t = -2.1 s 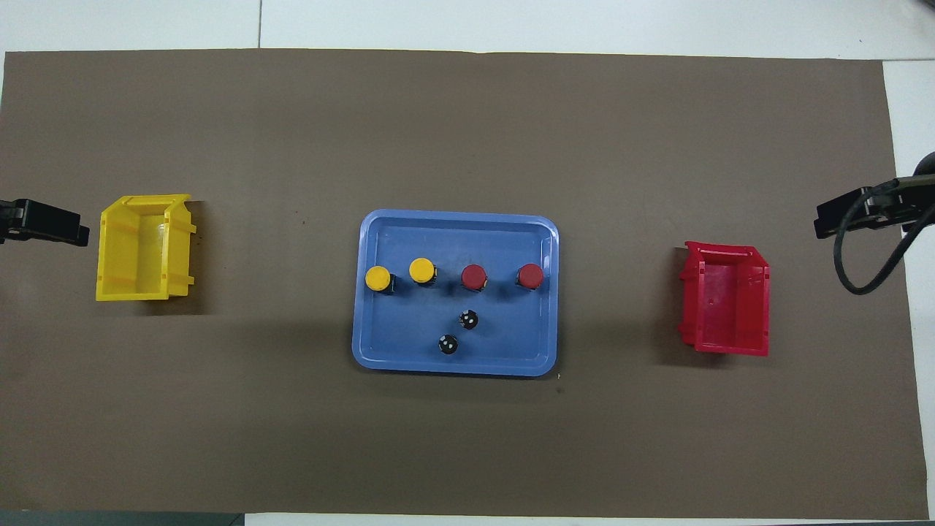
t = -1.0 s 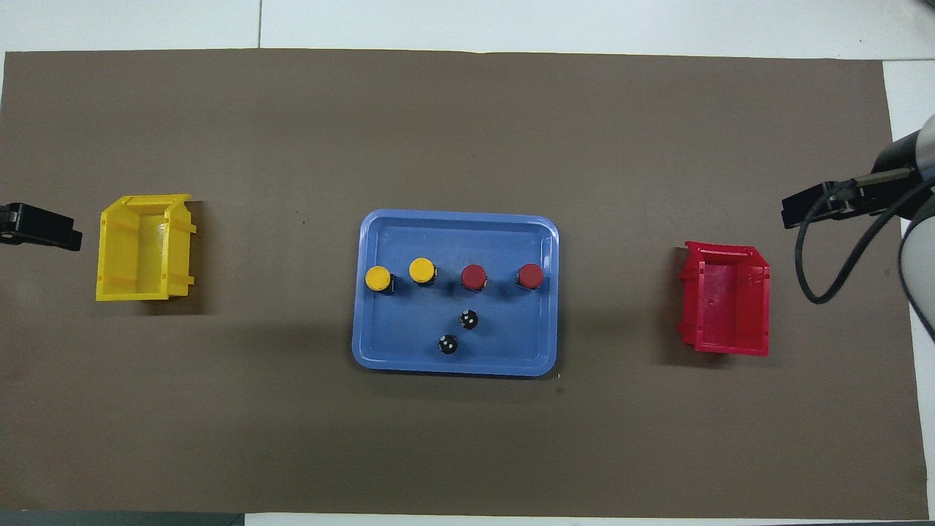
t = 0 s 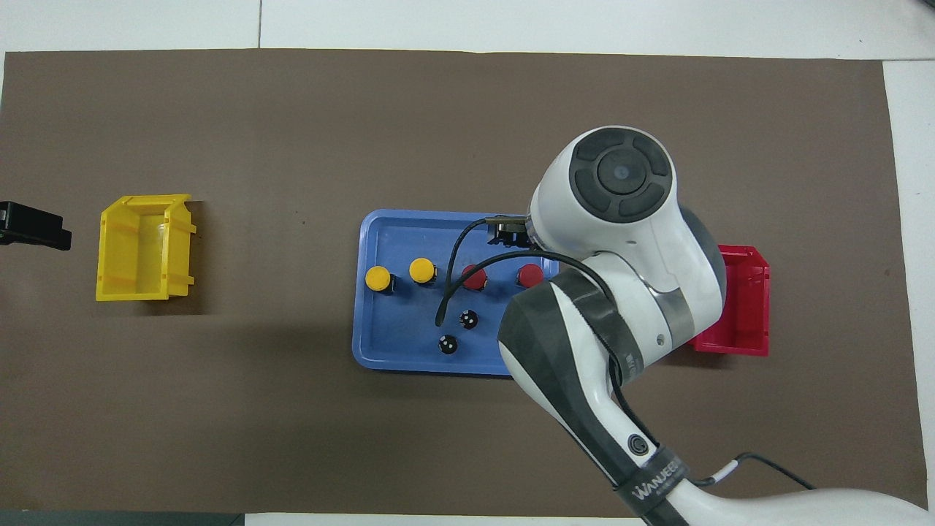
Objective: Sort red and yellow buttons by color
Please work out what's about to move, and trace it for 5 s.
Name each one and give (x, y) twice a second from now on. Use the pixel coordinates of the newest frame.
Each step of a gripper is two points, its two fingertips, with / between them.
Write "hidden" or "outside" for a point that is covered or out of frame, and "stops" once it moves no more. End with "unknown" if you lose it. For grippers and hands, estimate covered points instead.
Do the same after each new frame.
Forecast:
red button: (530, 276) (530, 276) hidden hidden hidden (702, 264) (736, 285) (725, 299) stops
yellow button: (380, 278) (380, 278) (380, 278) (380, 278) (380, 278) (380, 278) (380, 278) hidden hidden hidden (152, 232)
robot's left gripper: (54, 238)/outside (59, 242)/outside (59, 243)/outside (62, 245)/outside (69, 237)/outside (270, 236)/(217, 245) (395, 260)/(353, 268) (396, 265)/(355, 273) (390, 269)/(357, 275) (357, 253)/(332, 259) (116, 215)/(85, 219)
robot's right gripper: (570, 244)/(509, 241) (561, 270)/(509, 269) (553, 272)/(513, 271) (548, 274)/(520, 274) (570, 259)/(544, 260) (722, 265)/(695, 268) (764, 279)/(738, 284) (746, 291)/(722, 296) (744, 299)/(720, 303) (750, 300)/(719, 306) (794, 270)/(746, 279)

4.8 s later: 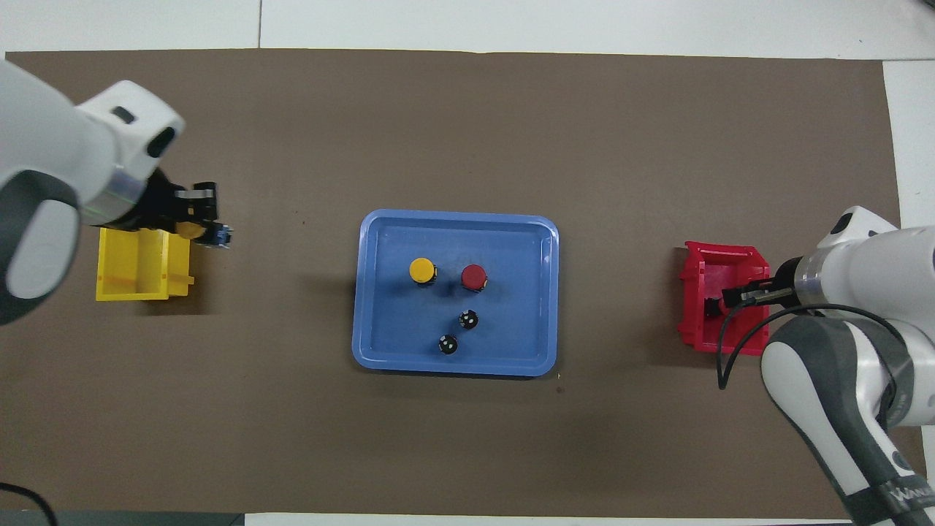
red button: (473, 276) (473, 276) hidden (473, 276) hidden hidden hidden (732, 244) (729, 254) (736, 258) (725, 268)
yellow button: (202, 231) (63, 236) (119, 256) (138, 267) (139, 267) (139, 267) (139, 267) hidden (139, 267) (139, 267) hidden
yellow button: (422, 270) (422, 270) (422, 270) (422, 270) (422, 270) (422, 270) (422, 270) (422, 270) hidden hidden (377, 241)
robot's left gripper: (214, 218)/(184, 223) (58, 224)/(29, 227) (112, 244)/(86, 246) (141, 259)/(117, 260) (139, 248)/(99, 251) (68, 229)/outside (160, 201)/(88, 206) (392, 235)/(336, 242) (443, 264)/(391, 271) (431, 264)/(406, 269) (386, 235)/(361, 241)
robot's right gripper: (773, 286)/(729, 294) (719, 222)/(664, 227) (511, 213)/(465, 210) (502, 248)/(460, 247) (499, 268)/(458, 268) (492, 273)/(469, 273) (555, 247)/(529, 247) (762, 234)/(734, 237) (759, 244)/(733, 249) (768, 243)/(742, 249) (752, 257)/(728, 262)

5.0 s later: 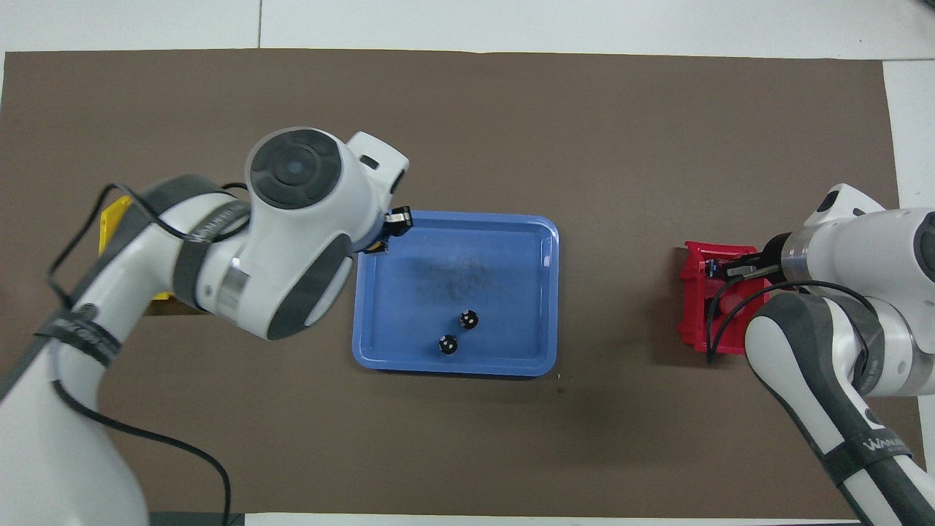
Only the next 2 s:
yellow button: (377, 241) (119, 202) (112, 212) (134, 221) (140, 224)
robot's left gripper: (374, 229)/(348, 236) (100, 195)/(71, 198) (111, 207)/(84, 207) (137, 217)/(113, 218) (145, 214)/(113, 214)
robot's right gripper: (751, 258)/(727, 263) (741, 264)/(718, 270) (747, 265)/(714, 273) (768, 249)/(731, 258) (858, 240)/(798, 252)

